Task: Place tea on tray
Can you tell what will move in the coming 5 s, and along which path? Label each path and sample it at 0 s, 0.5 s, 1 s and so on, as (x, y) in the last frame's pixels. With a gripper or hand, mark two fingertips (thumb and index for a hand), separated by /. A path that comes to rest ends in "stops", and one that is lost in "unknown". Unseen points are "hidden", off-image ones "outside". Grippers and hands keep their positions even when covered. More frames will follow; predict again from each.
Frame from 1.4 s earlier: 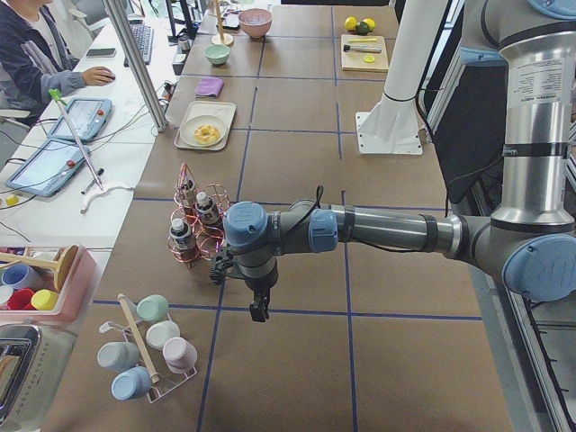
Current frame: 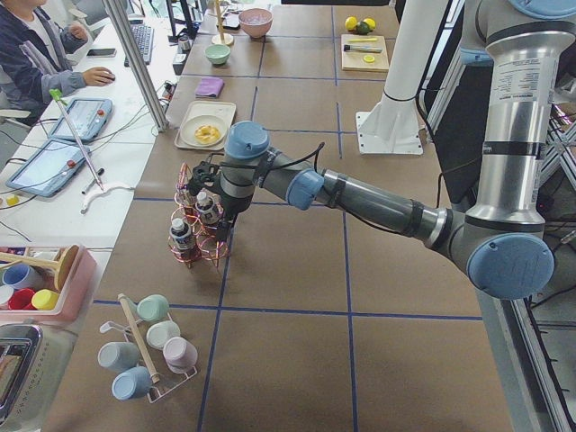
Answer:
human hand on the right: (82, 35)/(87, 36) (98, 36)/(104, 35) (113, 37)/(120, 34) (118, 37)/(125, 34) (118, 38)/(125, 34) outside outside outside outside outside outside
robot's left gripper: (223, 236)/(234, 210) (221, 214)/(226, 190) (215, 201)/(218, 179) (203, 201)/(205, 179) (198, 208)/(202, 187) (197, 209)/(201, 189) (197, 206)/(200, 191) (198, 204)/(201, 188) (200, 207)/(204, 191) stops

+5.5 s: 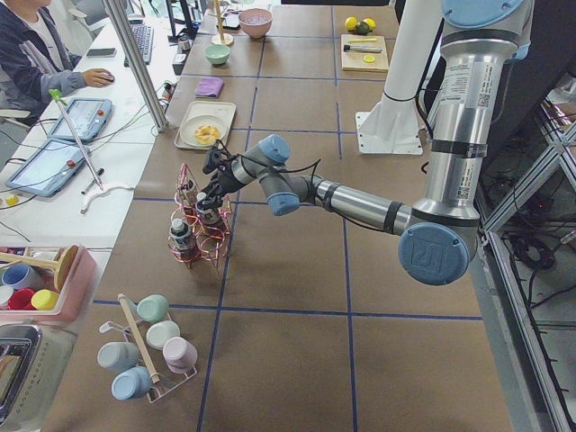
tea bottle with white cap: (209, 212) (208, 212) (208, 212) (208, 210) (208, 205) (211, 199) (215, 192) (219, 186) (227, 172) (236, 152) (247, 130)
robot's left gripper: (199, 206)/(202, 195) (197, 207)/(200, 195) (197, 206)/(199, 197) (197, 203)/(199, 195) (196, 195)/(198, 187) (193, 189)/(195, 181) (195, 182)/(197, 174) (205, 175)/(208, 166) (214, 157)/(217, 147) (225, 136)/(227, 129) (241, 108)/(243, 101)

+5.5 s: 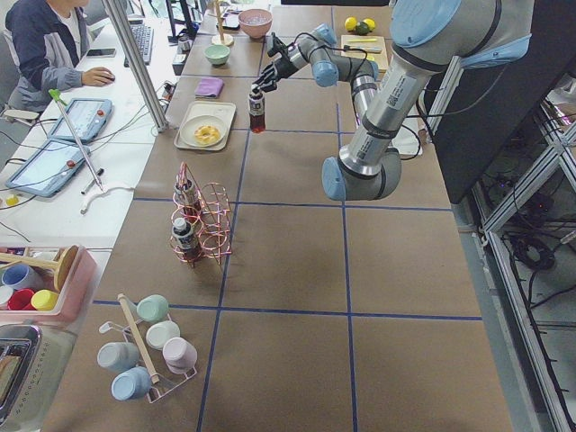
robot's left gripper: (253, 94)/(253, 88) (259, 94)/(259, 89) (262, 97)/(262, 92) (263, 96)/(264, 86) (267, 87)/(270, 74) (265, 127)/(271, 113) (252, 199)/(264, 180) (246, 293)/(258, 262) (252, 307)/(260, 275) stops
robot's right gripper: outside outside outside outside outside outside outside (272, 3)/outside (265, 23)/(264, 17) (264, 51)/(265, 44) (254, 80)/(257, 69)

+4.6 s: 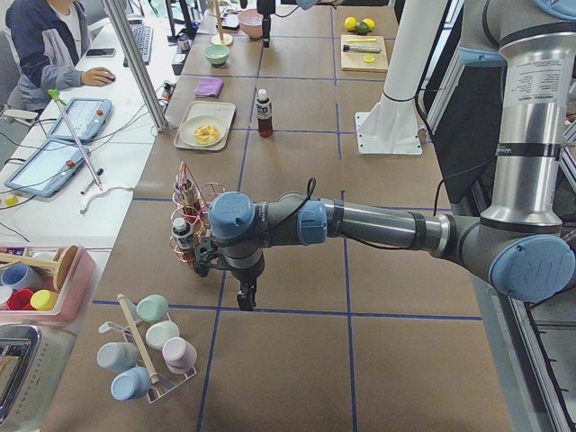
tea bottle with white cap: (265, 114) (265, 114) (265, 114) (265, 114) (265, 114) (265, 114) (261, 112) (245, 101) (229, 94) (224, 94) (218, 94)
robot's right gripper: (263, 56)/(264, 49) (254, 83)/(257, 72) (259, 97)/(260, 86) (260, 99)/(261, 91) (258, 99)/(259, 91) (260, 100)/(260, 93) (259, 98)/(259, 93) (240, 83)/(241, 79) (214, 74)/(215, 70) (211, 74)/(212, 70) (210, 77)/(211, 73)

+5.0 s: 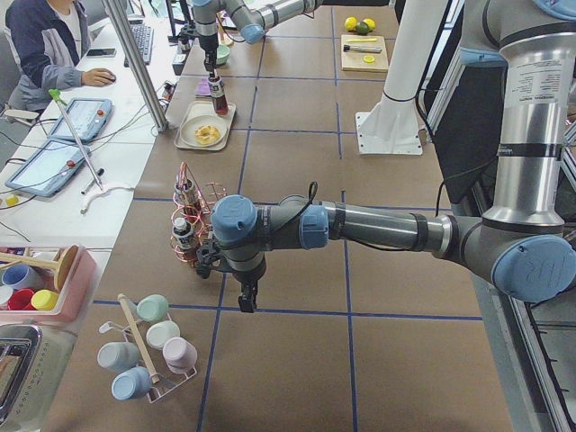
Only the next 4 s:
robot's left gripper: (253, 306)/(258, 273) (253, 306)/(258, 273) (253, 306)/(258, 273) (253, 307)/(259, 274) (255, 311)/(260, 278) (259, 314)/(264, 281) (267, 319)/(270, 286) stops
robot's right gripper: (210, 78)/(211, 73) (211, 80)/(213, 74) (206, 70)/(210, 59) (222, 39)/(224, 28) (254, 15)/(252, 7) outside outside stops

